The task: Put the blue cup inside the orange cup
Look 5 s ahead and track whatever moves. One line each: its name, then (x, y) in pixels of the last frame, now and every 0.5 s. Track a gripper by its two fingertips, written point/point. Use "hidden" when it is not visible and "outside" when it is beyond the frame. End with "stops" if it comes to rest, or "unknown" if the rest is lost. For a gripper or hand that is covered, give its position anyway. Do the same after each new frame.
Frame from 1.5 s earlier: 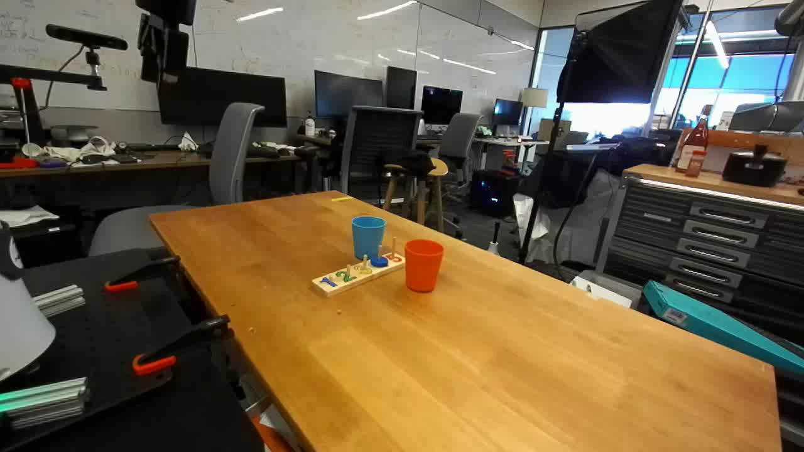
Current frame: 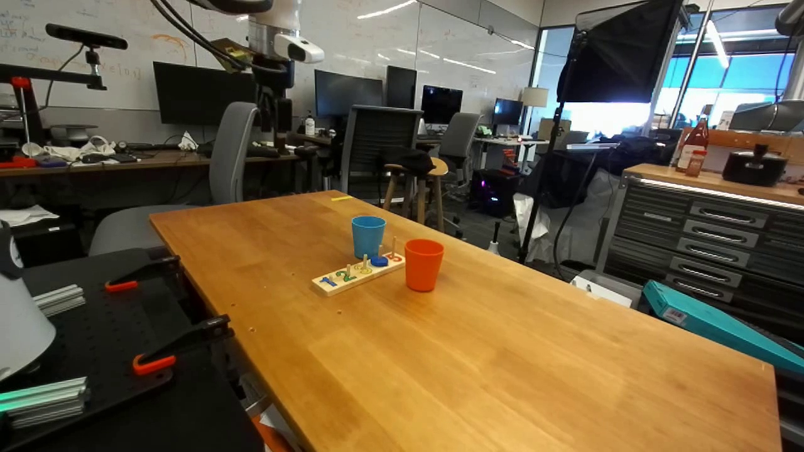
blue cup: (368, 237) (368, 237) (368, 237) (368, 237) (368, 237) (368, 237) (367, 238) (369, 234) (384, 215) (408, 197) (431, 197)
gripper: (278, 147)/(265, 132) (330, 179)/(319, 166) (363, 191)/(353, 181) (373, 196)/(366, 191) (372, 209)/(365, 204) (370, 220)/(364, 215) (367, 228)/(364, 226) (366, 228)/(366, 228) (382, 204)/(382, 204) (410, 185)/(409, 185) (431, 188)/(430, 188)

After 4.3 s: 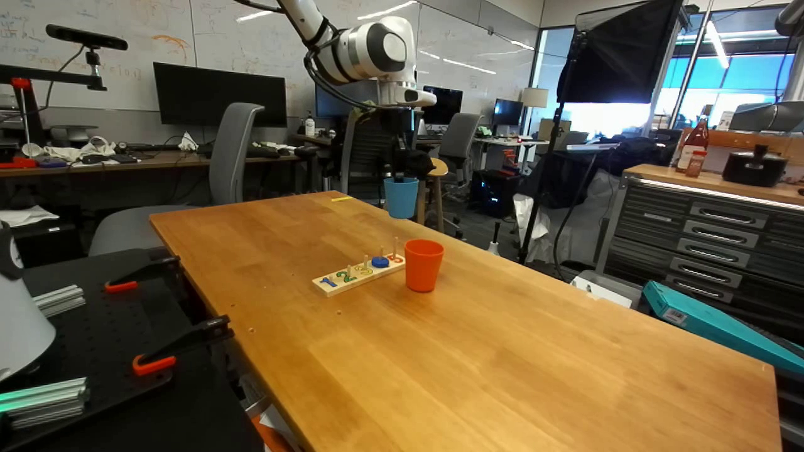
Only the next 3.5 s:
blue cup: (401, 197) (423, 197) (431, 202) (429, 210) (426, 240) (425, 254) stops
gripper: (399, 189)/(399, 188) (427, 185)/(426, 185) (432, 193)/(432, 193) (431, 202)/(431, 202) (427, 209)/(426, 209) (428, 204)/(425, 205) (403, 181)/(395, 175) (391, 155)/(376, 144)

